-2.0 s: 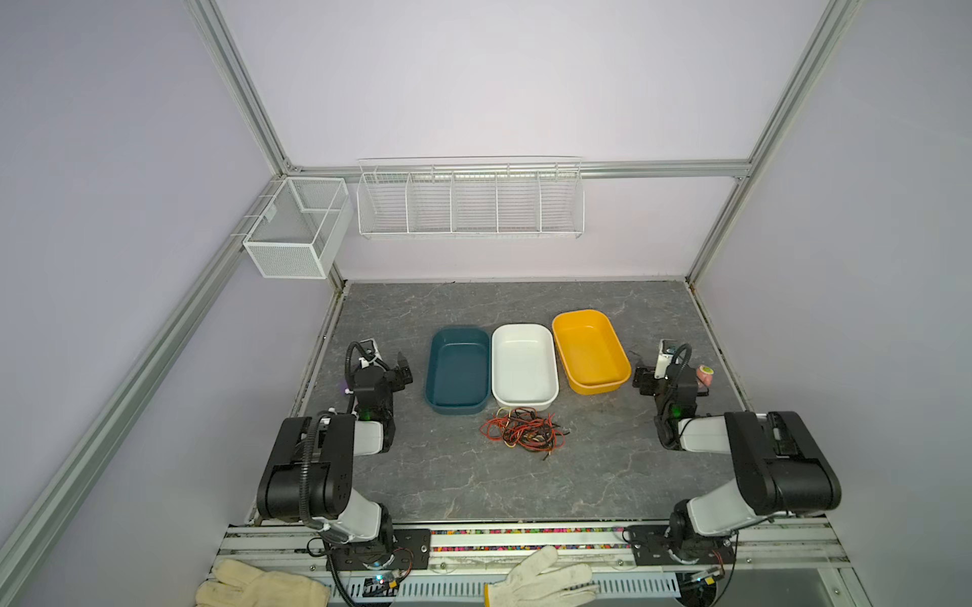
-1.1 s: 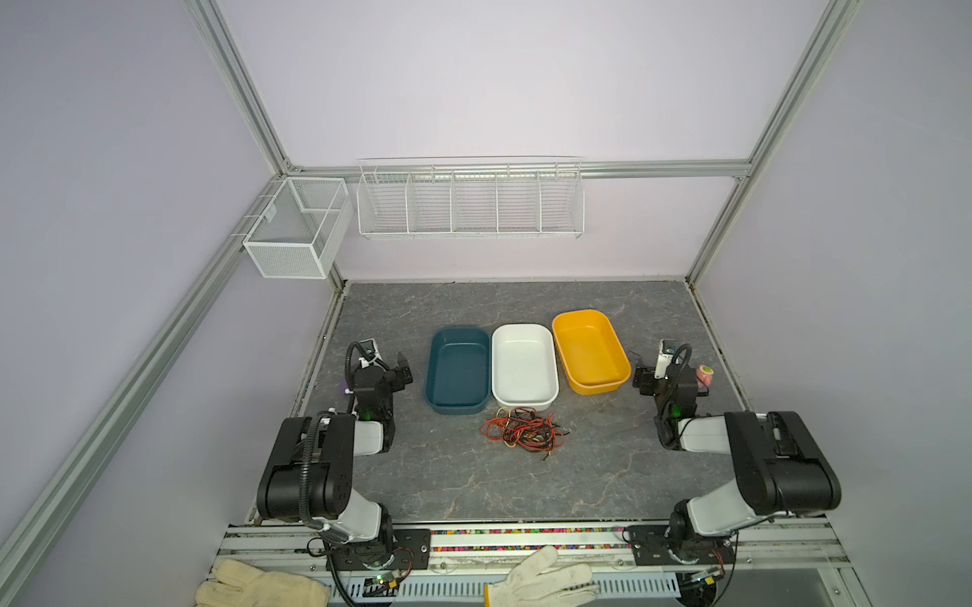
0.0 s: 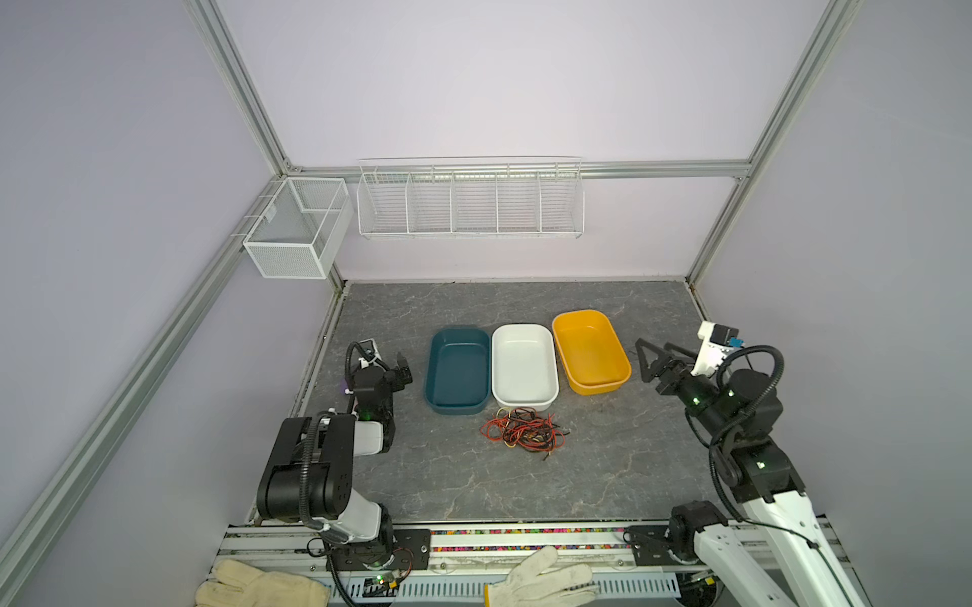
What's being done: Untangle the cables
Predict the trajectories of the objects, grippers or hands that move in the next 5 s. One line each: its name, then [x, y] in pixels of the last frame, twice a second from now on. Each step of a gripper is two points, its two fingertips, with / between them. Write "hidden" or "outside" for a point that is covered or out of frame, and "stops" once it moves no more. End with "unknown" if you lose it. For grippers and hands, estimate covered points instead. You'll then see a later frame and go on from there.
red cable: [528, 429] [528, 429] [528, 429] [528, 429] [528, 429] [530, 429] [535, 430] [536, 431] [547, 431] [571, 423] [595, 378]
long red cable: [518, 429] [518, 429] [518, 429] [518, 429] [519, 429] [524, 430] [528, 431] [528, 434] stops
yellow cable: [518, 423] [518, 423] [518, 423] [518, 423] [518, 423] [520, 425] [529, 434] [534, 442] [539, 449] stops
robot's left gripper: [362, 365]/[399, 356] [354, 363]/[392, 351] [356, 350]/[388, 326] [417, 386]/[452, 372] [443, 418]/[479, 412] [464, 429]/[499, 425] [493, 431]/[529, 432] [491, 444]/[524, 444] [492, 448]/[525, 447] [492, 448]/[525, 446] [484, 450]/[518, 447]
robot's right gripper: [636, 341]/[663, 344] [589, 410]/[612, 408] [575, 433]/[590, 428] [560, 439]/[570, 435] [546, 437]/[554, 435] [549, 435]/[550, 434] [537, 434]/[539, 433] [540, 437]/[541, 435] [553, 424]/[554, 423] [584, 398]/[585, 396] [629, 358]/[631, 356]

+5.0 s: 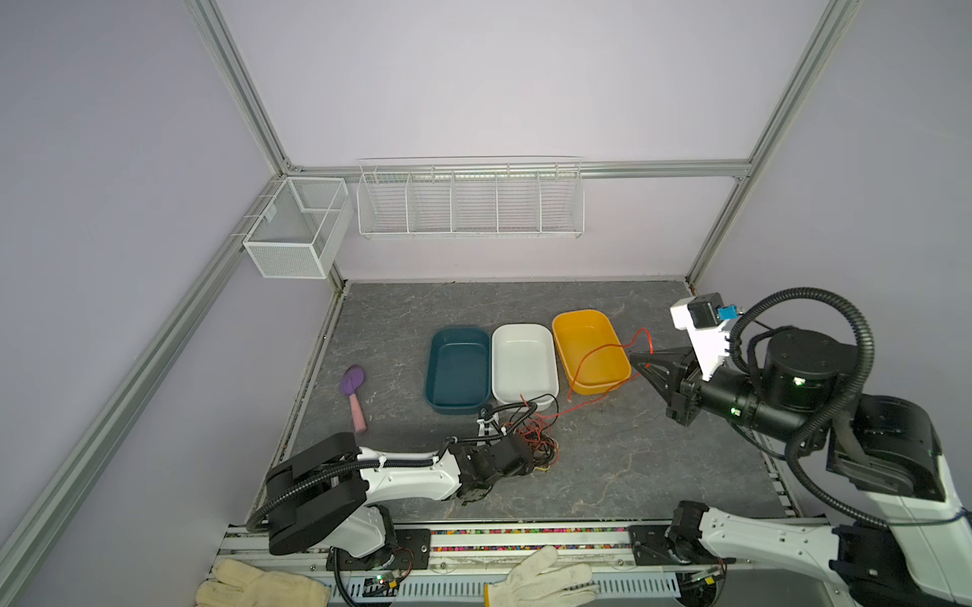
red cable: [595, 378] [603, 362] [600, 352] [605, 339] [598, 337] [589, 337] [586, 340] [586, 342] stops
robot's left gripper: [484, 450]/[518, 447] [476, 435]/[516, 431] [451, 398]/[495, 398] [408, 363]/[456, 364] [430, 348]/[473, 358] [414, 348]/[459, 356] stops
robot's right gripper: [629, 358]/[631, 356] [639, 334]/[641, 333] [629, 324]/[631, 324] [635, 306]/[637, 306] [617, 305]/[619, 305] [594, 324]/[596, 324] [583, 344]/[585, 344] [585, 353]/[587, 354] [587, 360]/[589, 360] [580, 360]/[601, 364] [593, 347]/[619, 355]

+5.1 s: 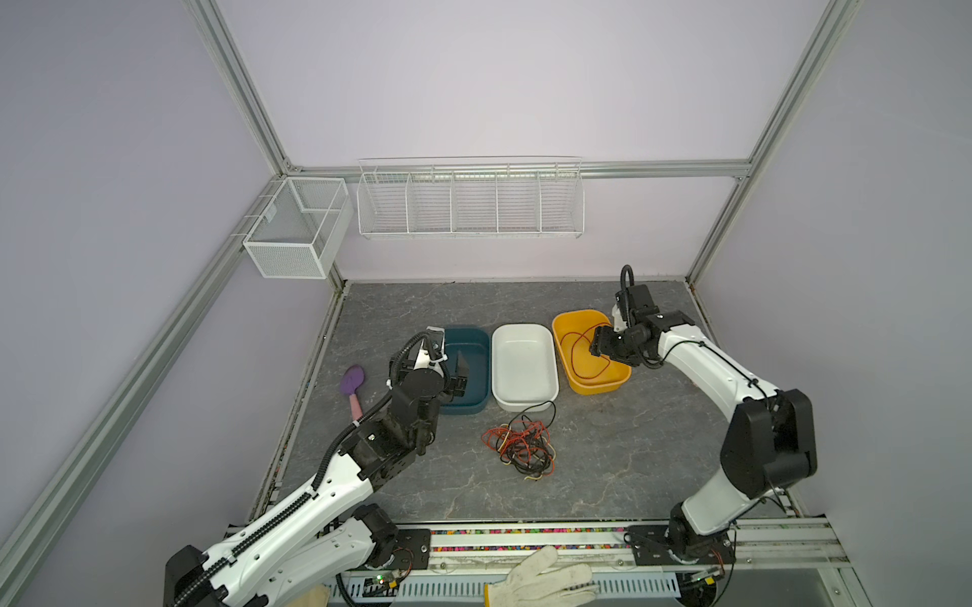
black cable: [532, 428] [532, 428] [532, 428] [532, 428] [532, 427] [532, 420] [535, 413] [541, 413] [554, 404] [564, 387] [564, 365]
long black cable: [527, 452] [527, 452] [527, 452] [527, 452] [527, 452] [530, 452] [533, 448] [548, 446] [557, 462] [548, 481] [545, 475]
long red cable: [518, 443] [518, 443] [518, 443] [518, 443] [519, 443] [524, 443] [528, 437] [541, 434] [557, 452] [558, 469] [566, 469]
yellow cable: [532, 457] [532, 457] [532, 457] [532, 457] [532, 457] [532, 454] [524, 434] [536, 428] [555, 440] [563, 466] [563, 475]
robot's left gripper: [411, 346]/[457, 354] [426, 353]/[470, 366] [452, 383]/[493, 398] [465, 424]/[503, 439] [466, 440]/[502, 451] [473, 447]/[508, 454] [486, 450]/[520, 456] [502, 445]/[534, 450] [511, 443]/[541, 448] stops
robot's right gripper: [589, 349]/[614, 356] [549, 402]/[571, 400] [552, 416]/[572, 413] [548, 418]/[560, 416] [547, 415]/[549, 414] [549, 405]/[551, 404] [547, 393]/[549, 392] [547, 391]/[549, 390] [565, 375]/[567, 373] [583, 350]/[585, 349] [595, 327]/[597, 325]

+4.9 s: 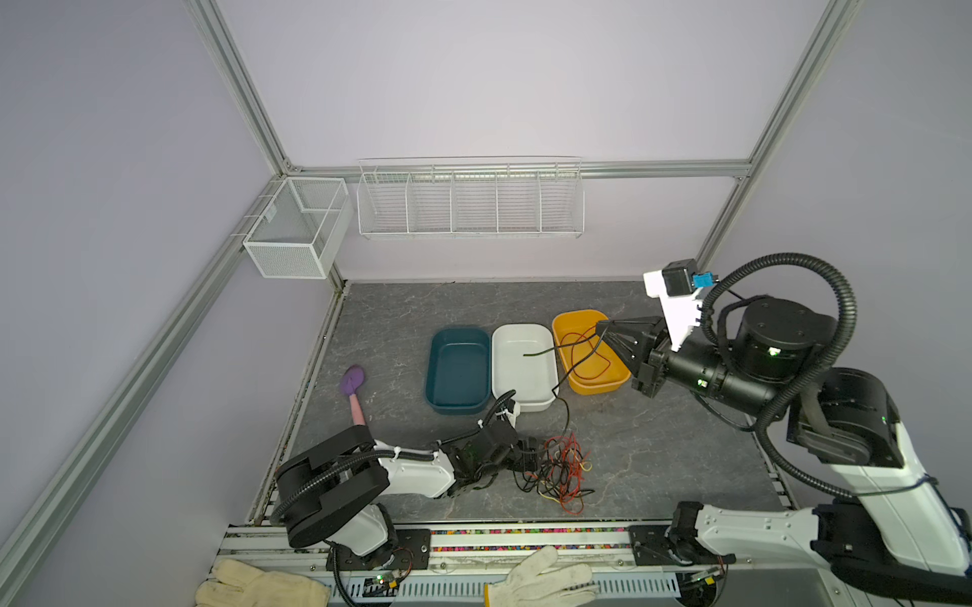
black cable: [566, 367] [553, 358] [539, 349] [528, 344] [525, 360] [526, 371] stops
robot's left gripper: [515, 443]/[545, 448] [480, 443]/[515, 448] [459, 445]/[494, 450] [452, 447]/[488, 451] [453, 449]/[490, 454] [453, 449]/[490, 454] [454, 449]/[491, 454] [454, 450]/[491, 454] [459, 453]/[495, 458] [489, 457]/[521, 462] [501, 469]/[529, 475]
robot's right gripper: [596, 327]/[598, 326] [580, 310]/[582, 309] [563, 296]/[566, 295] [547, 303]/[549, 302] [541, 323]/[543, 322] [537, 341]/[539, 340] [534, 361]/[536, 360] [533, 372]/[541, 370] [531, 369]/[555, 361] [558, 416]/[584, 404] [563, 445]/[588, 434]

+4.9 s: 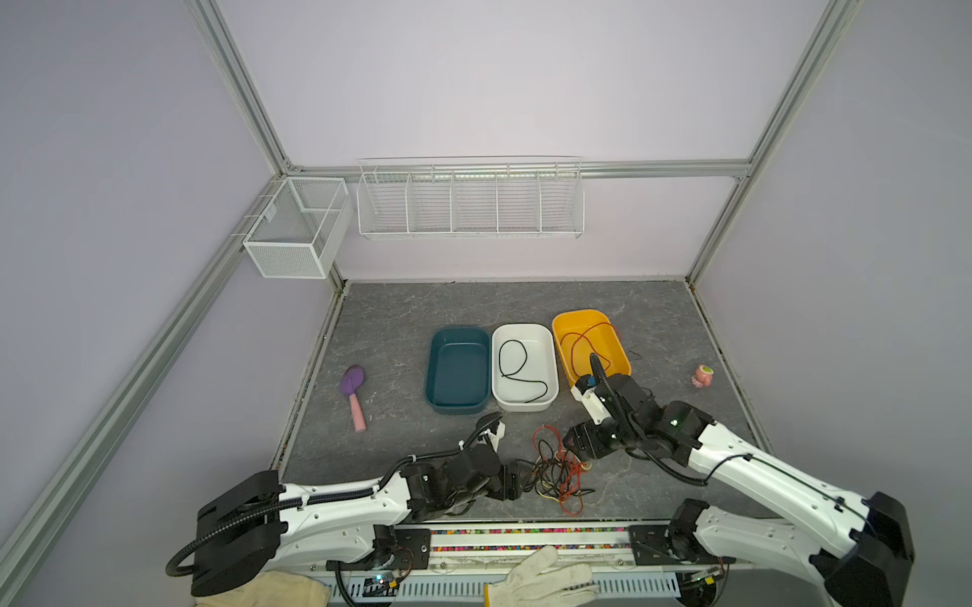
long black cable: [544, 472] [544, 472] [544, 472] [544, 470] [537, 463] [521, 454] [514, 441] [516, 432] [524, 414] [528, 411] [534, 411]
long red cable: [563, 466] [563, 466] [563, 466] [563, 466] [557, 467] [541, 465] [532, 463] [532, 463] [533, 459] stops
yellow cable: [563, 476] [563, 476] [563, 476] [560, 478] [549, 479] [534, 473] [520, 467] [516, 463] [522, 456] [526, 455] [534, 458]
robot's left gripper: [500, 467]/[529, 472] [503, 475]/[526, 479] [510, 479]/[527, 482] [522, 477]/[524, 478] [514, 465]/[515, 465] [495, 444]/[496, 444] [492, 429]/[493, 429] [508, 423]/[509, 424] [531, 399]/[532, 399] [534, 392]/[536, 392] [544, 394]/[546, 395]
robot's right gripper: [564, 444]/[589, 432] [559, 444]/[584, 433] [558, 444]/[582, 433] [556, 447]/[580, 436] [555, 453]/[579, 443] [550, 455]/[574, 444] [549, 453]/[570, 439] [547, 457]/[563, 441] [535, 471]/[550, 454] [540, 463]/[554, 444] [551, 445]/[563, 432]

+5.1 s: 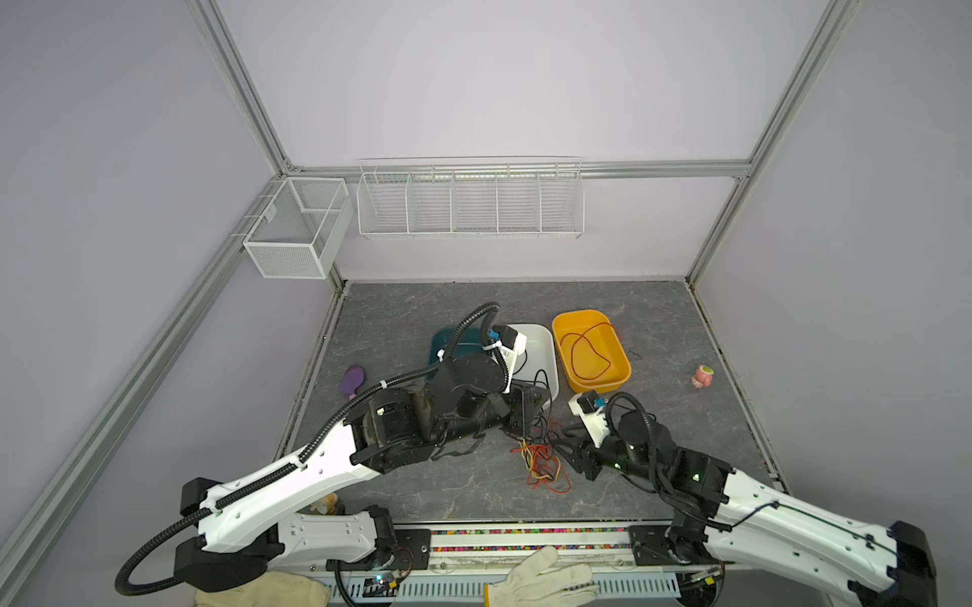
long black cable: [535, 411] [536, 411] [536, 407] [535, 398] [535, 391] [539, 392] [547, 407] [550, 412] stops
yellow cable: [535, 458] [539, 457] [542, 457] [543, 455] [545, 453] [547, 450] [551, 446] [556, 445] [560, 447] stops
robot's left gripper: [545, 394]/[546, 395] [538, 392]/[539, 392] [533, 387]/[534, 387] [509, 368]/[510, 368] [513, 364]/[514, 364] [523, 350]/[525, 350] [530, 347]/[531, 347] [533, 353]/[534, 353] [532, 364]/[533, 364] [529, 369]/[530, 369] [521, 371]/[530, 372]
robot's right gripper: [550, 443]/[560, 431] [553, 433]/[555, 431] [566, 431]/[568, 430] [586, 435]/[588, 434] [590, 436]/[592, 435] [599, 435]/[601, 435] [602, 429]/[604, 429] stops

